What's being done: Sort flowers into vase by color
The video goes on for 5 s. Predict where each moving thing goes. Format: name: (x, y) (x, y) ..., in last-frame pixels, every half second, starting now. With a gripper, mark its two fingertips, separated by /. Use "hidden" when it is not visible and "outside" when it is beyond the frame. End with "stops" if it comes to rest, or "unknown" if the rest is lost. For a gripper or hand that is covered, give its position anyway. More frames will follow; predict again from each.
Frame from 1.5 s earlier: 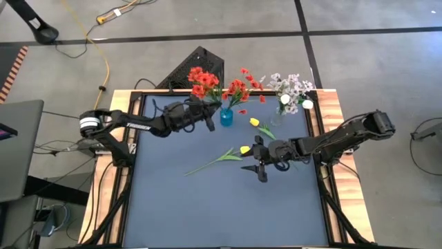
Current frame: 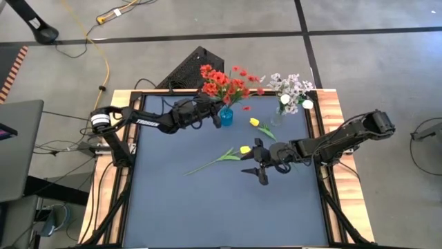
dense red flower bunch: (217, 85) (216, 84) (216, 83) (217, 87) (220, 94) (223, 101) (221, 103) stops
yellow tulip: (269, 136) (269, 136) (269, 136) (269, 136) (269, 136) (269, 136) (269, 136) (269, 136) (269, 136) (266, 140) (247, 145)
robot's left gripper: (227, 101)/(227, 101) (226, 100)/(226, 100) (224, 99)/(224, 99) (227, 102)/(227, 102) (228, 106)/(228, 107) (222, 103)/(226, 109) (204, 121)/(207, 128) (194, 142)/(195, 149) (211, 162)/(210, 171) (218, 158)/(217, 167) (233, 165)/(232, 174)
robot's right gripper: (241, 171)/(241, 159) (242, 171)/(241, 159) (242, 169)/(241, 158) (242, 170)/(241, 158) (242, 171)/(242, 159) (244, 171)/(244, 160) (263, 160)/(267, 151) (271, 148)/(277, 140) (277, 145)/(284, 138) (278, 148)/(278, 148) (257, 153)/(257, 152)

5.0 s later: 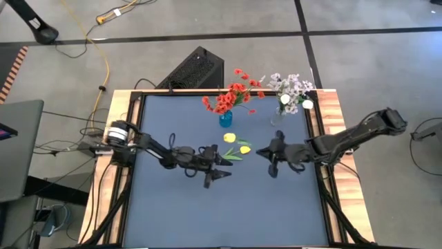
yellow tulip: (247, 145) (243, 149) (238, 152) (233, 156) (216, 143) (207, 123) (225, 124) (225, 120) (224, 113) (223, 111) (216, 113)
robot's left gripper: (233, 165)/(232, 174) (253, 165)/(252, 174) (253, 162)/(253, 168) (252, 164)/(252, 165) (230, 142)/(230, 142) (227, 129)/(227, 129) (236, 115)/(236, 115) (232, 111)/(232, 111) (230, 107)/(230, 107) (230, 107)/(230, 107) (225, 109)/(225, 109)
robot's right gripper: (257, 153)/(257, 152) (244, 162)/(244, 161) (243, 162)/(243, 161) (243, 162)/(243, 157) (252, 161)/(253, 150) (250, 161)/(251, 151) (251, 162)/(252, 152) (251, 161)/(252, 151) (251, 161)/(252, 151) (251, 162)/(252, 151) (252, 165)/(252, 155)

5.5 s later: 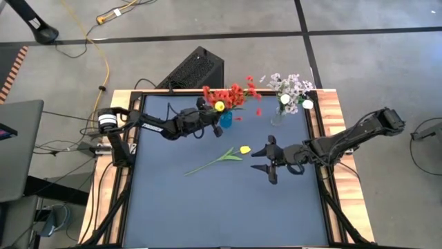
dense red flower bunch: (219, 100) (219, 96) (220, 92) stops
yellow tulip: (220, 109) (219, 110) (219, 110) (218, 111) (217, 115) stops
robot's left gripper: (226, 110)/(226, 110) (225, 110)/(225, 110) (224, 111)/(227, 115) (219, 115)/(221, 122) (206, 127)/(207, 134) (200, 155)/(200, 162) (213, 160)/(214, 167) (216, 161)/(217, 167) (220, 168)/(220, 168) (212, 151)/(212, 151) (231, 162)/(231, 162)
robot's right gripper: (251, 166)/(251, 156) (251, 166)/(251, 156) (252, 170)/(252, 159) (252, 169)/(252, 159) (252, 170)/(252, 159) (252, 170)/(253, 159) (252, 168)/(252, 157) (252, 167)/(252, 157) (255, 170)/(255, 160) (263, 180)/(263, 169) (240, 177)/(239, 165)

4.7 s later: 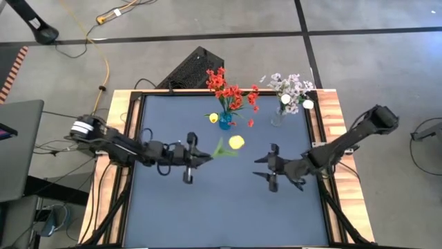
yellow tulip: (220, 152) (232, 155) (244, 157) (249, 158) (253, 161) (257, 152) (263, 130) (265, 115) (256, 119) (248, 127) (233, 122)
robot's left gripper: (213, 158)/(213, 158) (236, 165)/(236, 165) (240, 163)/(240, 163) (240, 163)/(240, 163) (241, 157)/(241, 163) (220, 152)/(221, 163) (206, 149)/(207, 157) (203, 129)/(205, 135) (208, 127)/(209, 133) (205, 118)/(206, 124) (205, 117)/(206, 123)
robot's right gripper: (253, 173)/(254, 162) (235, 175)/(235, 163) (227, 176)/(226, 164) (226, 167)/(226, 166) (234, 165)/(234, 164) (246, 154)/(246, 153) (248, 135)/(248, 134) (245, 115)/(245, 115) (241, 121)/(242, 120) (234, 136)/(234, 136) (227, 118)/(227, 117)

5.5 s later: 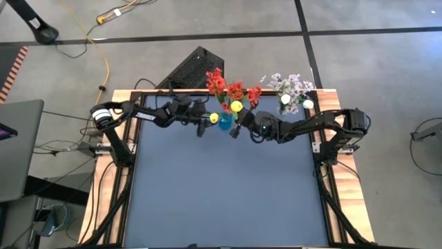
branching red flower bunch: (238, 98) (238, 94) (231, 93) stops
yellow tulip: (216, 118) (220, 116) (218, 124) (216, 131) (220, 129) (224, 123) stops
yellow tulip: (235, 110) (231, 103) (222, 104) (224, 110) stops
robot's left gripper: (216, 117)/(217, 123) (217, 114)/(218, 119) (217, 114)/(218, 120) (217, 115)/(218, 121) (217, 115)/(218, 120) (217, 115)/(218, 120) (203, 117)/(204, 123) (195, 132)/(194, 140) (181, 137)/(180, 145) (175, 133)/(175, 140) (175, 131)/(175, 138)
robot's right gripper: (228, 109)/(228, 109) (226, 110)/(226, 109) (219, 114)/(219, 113) (219, 114)/(221, 111) (222, 115)/(225, 109) (228, 119)/(231, 112) (239, 126)/(242, 120) (247, 143)/(249, 136) (259, 145)/(259, 142) (266, 142)/(266, 142) (268, 140)/(268, 139)

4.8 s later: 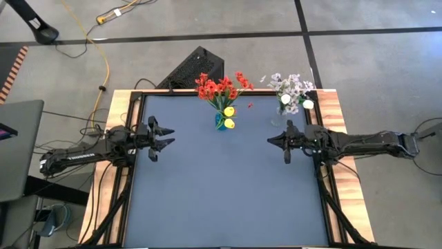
robot's left gripper: (175, 132)/(175, 139) (176, 133)/(176, 140) (175, 131)/(176, 137) (175, 131)/(176, 138) (175, 132)/(176, 139) (174, 131)/(176, 136) (172, 125)/(174, 131) (168, 122)/(170, 128) (169, 123)/(171, 130) stops

